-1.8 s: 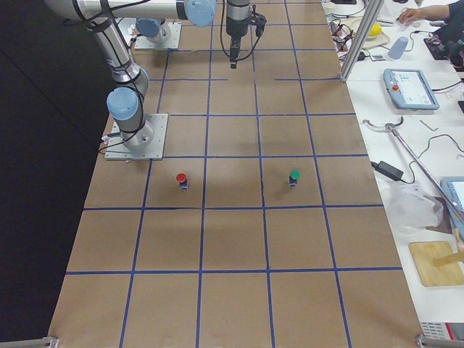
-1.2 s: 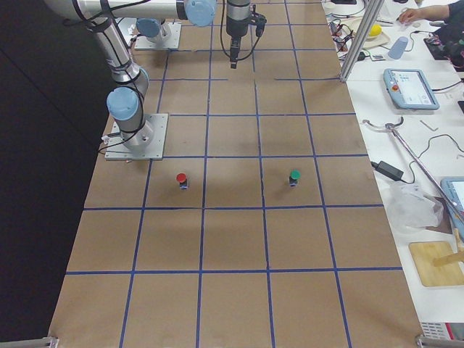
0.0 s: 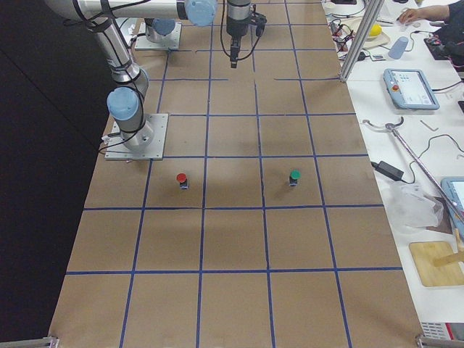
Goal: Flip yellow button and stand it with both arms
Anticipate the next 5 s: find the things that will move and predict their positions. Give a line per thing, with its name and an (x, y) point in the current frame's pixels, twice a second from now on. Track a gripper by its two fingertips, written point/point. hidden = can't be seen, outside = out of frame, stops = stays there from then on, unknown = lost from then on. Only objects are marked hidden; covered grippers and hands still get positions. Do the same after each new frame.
robot's left gripper: outside/(240, 1) outside/(238, 5) (244, 3)/(237, 9) (245, 5)/(237, 11) (244, 7)/(237, 12) (242, 9)/(238, 12) (244, 9)/(240, 12) (245, 12)/(242, 14) (245, 15)/(243, 15) (248, 11)/(246, 8) (249, 5)/outside
robot's right gripper: (236, 53)/(234, 68) (236, 54)/(234, 68) (236, 54)/(233, 68) (236, 54)/(234, 68) (236, 54)/(234, 68) (237, 53)/(234, 67) (237, 53)/(234, 68) (242, 61)/(237, 75) (251, 53)/(240, 68) (261, 34)/(244, 47) (265, 23)/(245, 31)

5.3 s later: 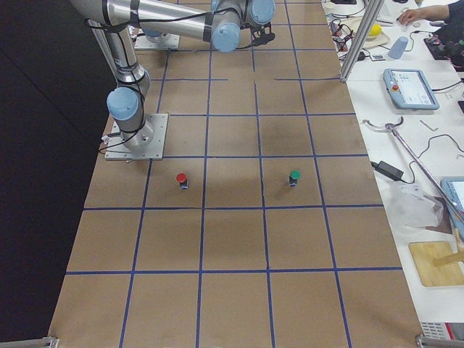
yellow push button: hidden hidden hidden hidden hidden hidden hidden hidden hidden (253, 59) (250, 86)
robot's left gripper: (250, 1)/outside outside outside outside outside outside outside (250, 2)/outside (248, 12)/(250, 3) (245, 12)/(247, 12) (246, 5)/(244, 12)
robot's right gripper: (263, 20)/(243, 27) (264, 11)/(244, 18) (264, 3)/(245, 11) outside/(244, 5) outside/(246, 4) outside/(250, 2) outside/(250, 1) (265, 3)/(256, 6) (271, 23)/(263, 27) (268, 50)/(261, 56) (261, 82)/(258, 89)

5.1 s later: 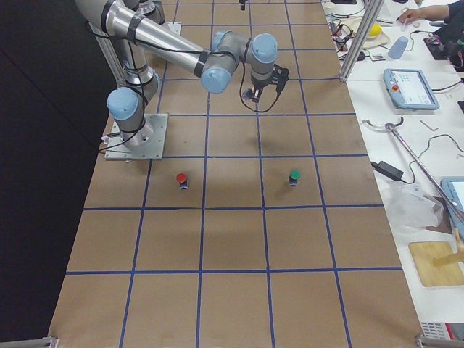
yellow push button: (249, 94) (249, 116) (248, 138) (247, 157) (245, 165) (242, 170) (240, 168) (239, 171) stops
robot's left gripper: (247, 3)/(245, 11) outside/(250, 1) outside stops
robot's right gripper: (260, 89)/(258, 97) (258, 115)/(260, 123) (252, 134)/(257, 141) (248, 149)/(255, 155) (243, 159)/(250, 164) (241, 159)/(249, 163) (239, 156)/(246, 160) (238, 160)/(245, 164) (238, 163)/(246, 167) (238, 164)/(245, 169) (235, 162)/(249, 172)

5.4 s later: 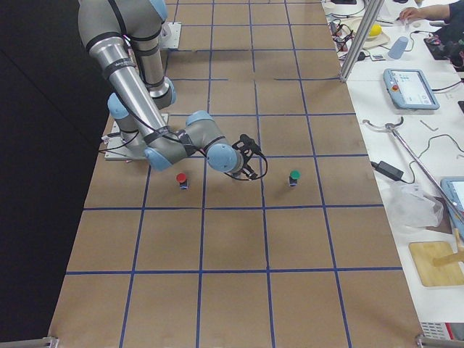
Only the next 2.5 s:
robot's right gripper: (236, 156)/(252, 172) (241, 125)/(250, 144) (245, 90)/(245, 108) (240, 67)/(236, 83) (240, 54)/(236, 69) (243, 52)/(240, 66)

